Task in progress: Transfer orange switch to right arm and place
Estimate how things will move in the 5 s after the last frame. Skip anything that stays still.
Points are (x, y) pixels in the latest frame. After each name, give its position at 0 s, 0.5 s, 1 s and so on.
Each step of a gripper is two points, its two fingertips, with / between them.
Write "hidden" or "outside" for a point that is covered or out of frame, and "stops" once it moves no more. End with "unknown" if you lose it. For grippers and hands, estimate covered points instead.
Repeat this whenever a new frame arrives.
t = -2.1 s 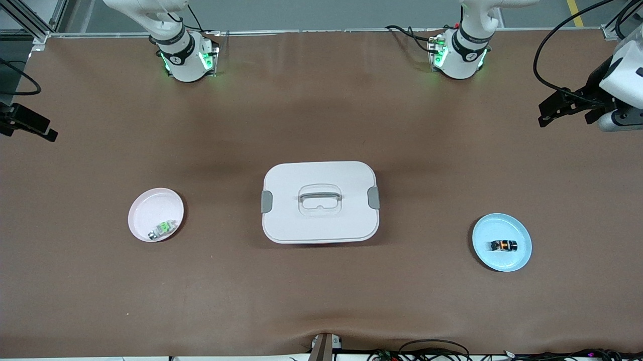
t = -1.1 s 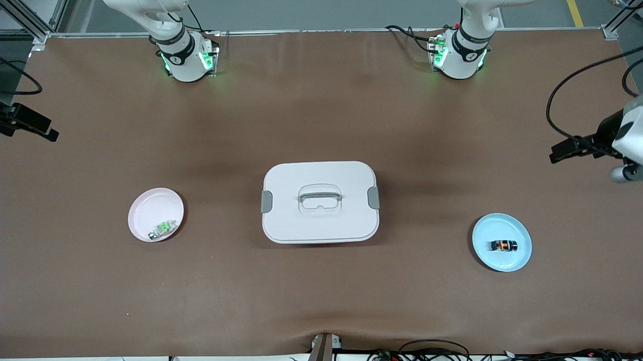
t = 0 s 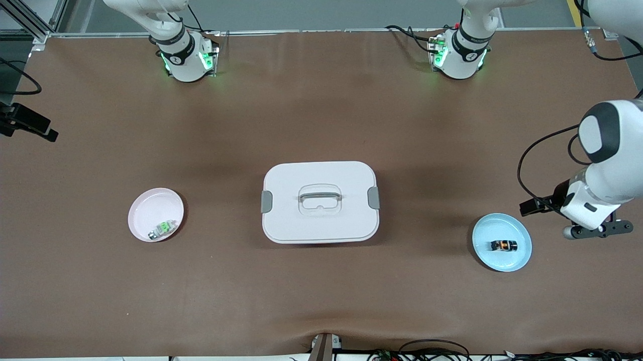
orange and black switch: (504, 246) (504, 246) (504, 246) (504, 246) (504, 246) (504, 246) (505, 246) (513, 251) (514, 242) (494, 232) (456, 224)
robot's left gripper: (524, 213)/(556, 208) (506, 234)/(535, 231) (494, 239)/(522, 238) (491, 244)/(519, 243) (494, 245)/(520, 245) (491, 244)/(515, 244) (494, 246)/(515, 246) (506, 254)/(528, 253) (509, 243)/(532, 239) (491, 233)/(512, 224) (447, 226)/(465, 211)

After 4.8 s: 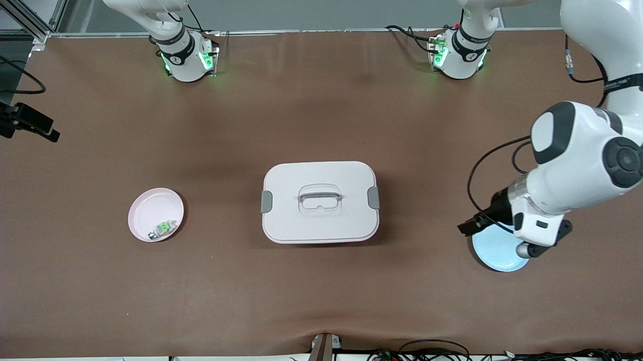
orange and black switch: (470, 229) (436, 217) (394, 199) (354, 175) (336, 166) (330, 165) (337, 173) (344, 181) (345, 186) (342, 185) (332, 182)
robot's left gripper: (463, 229)/(481, 216) (429, 219)/(444, 201) (386, 200)/(397, 178) (348, 177)/(355, 153) (323, 160)/(330, 136) (320, 166)/(326, 141) (322, 172)/(327, 147) (336, 184)/(339, 159) (340, 189)/(343, 164) (337, 190)/(340, 165) (330, 188)/(333, 163)
robot's right gripper: (14, 134)/(56, 138) (12, 134)/(55, 137) (11, 135)/(53, 137) (30, 137)/(70, 138) (114, 141)/(135, 137) (174, 132)/(186, 124) (235, 129)/(244, 119) (274, 144)/(286, 135) (293, 158)/(307, 149) (307, 176)/(323, 168) (319, 185)/(337, 178)

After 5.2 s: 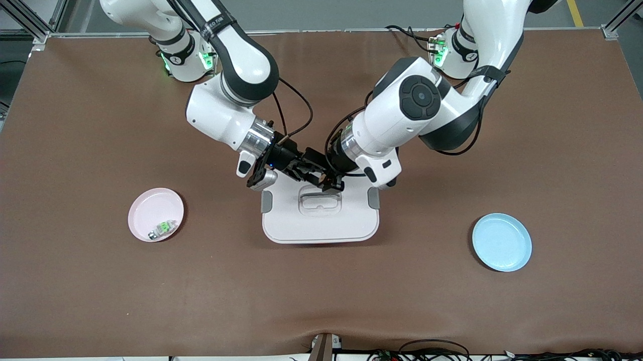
orange and black switch: (328, 182) (328, 183) (328, 184) (327, 185) (325, 186) (311, 187) (261, 191) (211, 195) (162, 202) (134, 208) (145, 209)
robot's left gripper: (321, 185)/(325, 161) (321, 186)/(325, 162) (323, 188)/(326, 163) (323, 188)/(326, 163) (329, 195)/(332, 162) (387, 214)/(392, 179) (454, 223)/(472, 194) (504, 221)/(533, 202) (557, 198)/(595, 186) (575, 168)/(619, 159) (571, 136)/(615, 131)
robot's right gripper: (322, 184)/(340, 177) (324, 182)/(341, 176) (333, 184)/(342, 180) (334, 184)/(342, 180) (333, 185)/(341, 182) (317, 191)/(327, 185) (265, 195)/(276, 187) (202, 200)/(211, 189) (153, 208)/(158, 195) (131, 216)/(136, 204) (143, 216)/(148, 205)

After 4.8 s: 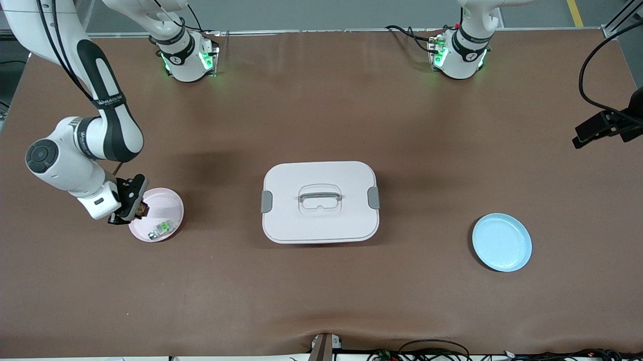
orange and black switch: (140, 210) (154, 208) stops
robot's left gripper: (576, 146)/(620, 139) (565, 128)/(609, 123) (563, 122)/(607, 118) (563, 117)/(606, 113) (560, 120)/(603, 116) (546, 124)/(590, 122) (538, 125)/(581, 123) (539, 128)/(582, 126) (547, 131)/(590, 128) (546, 135)/(589, 132) (545, 136)/(587, 133)
robot's right gripper: (137, 217)/(142, 206) (154, 214)/(160, 204) (158, 214)/(163, 204) (157, 216)/(163, 203) (156, 218)/(168, 195) (157, 217)/(169, 193) (147, 211)/(164, 189) (114, 200)/(140, 183) (84, 203)/(117, 189) (50, 199)/(86, 197) (1, 202)/(43, 204)

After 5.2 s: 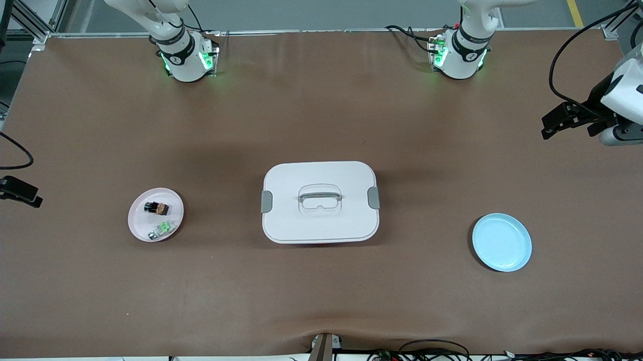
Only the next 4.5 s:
robot's right gripper: outside/(37, 203) outside/(35, 189) (0, 162)/(38, 172) outside/(21, 145) outside/(27, 133) (1, 131)/(42, 130) (15, 129)/(56, 126) (23, 130)/(64, 126) (34, 129)/(75, 126) (36, 128)/(77, 127)

